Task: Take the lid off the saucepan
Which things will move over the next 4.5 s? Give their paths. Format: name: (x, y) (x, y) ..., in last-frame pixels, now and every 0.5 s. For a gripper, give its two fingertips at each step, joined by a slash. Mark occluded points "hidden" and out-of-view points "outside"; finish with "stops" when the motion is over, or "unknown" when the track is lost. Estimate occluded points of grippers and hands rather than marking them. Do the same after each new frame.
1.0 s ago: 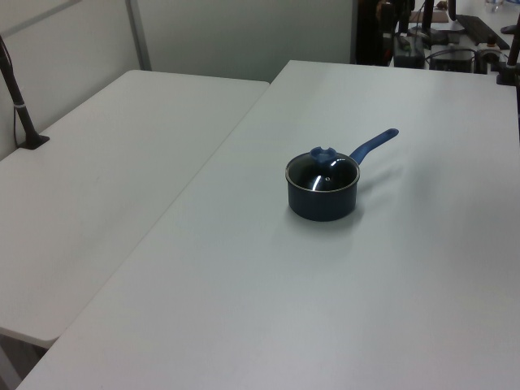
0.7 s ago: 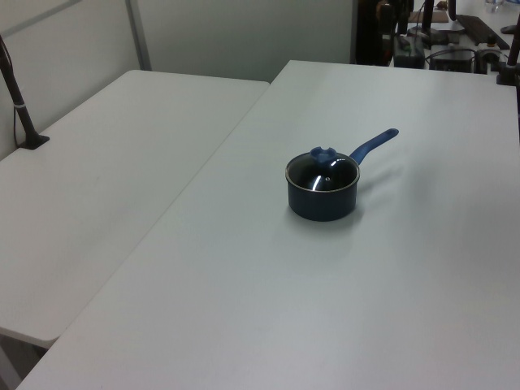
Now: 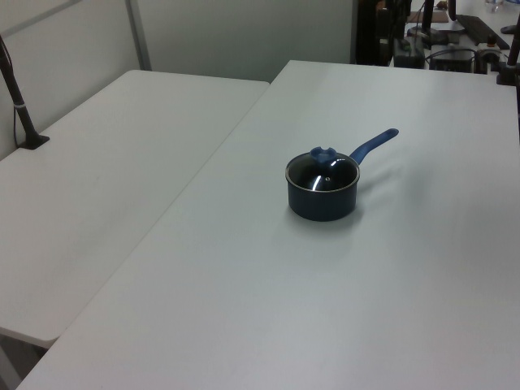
glass lid with blue knob: (323, 170) (323, 170) (323, 170) (323, 170) (323, 159) (338, 131) (368, 114) (370, 132) stops
robot gripper: (382, 58)/(388, 49) (354, 100)/(362, 82) (326, 152)/(332, 132) (320, 165)/(327, 144) (322, 156)/(326, 141) (336, 126)/(340, 115) (366, 109)/(370, 101) (369, 127)/(373, 119) (365, 121)/(376, 107) (374, 67)/(383, 58)

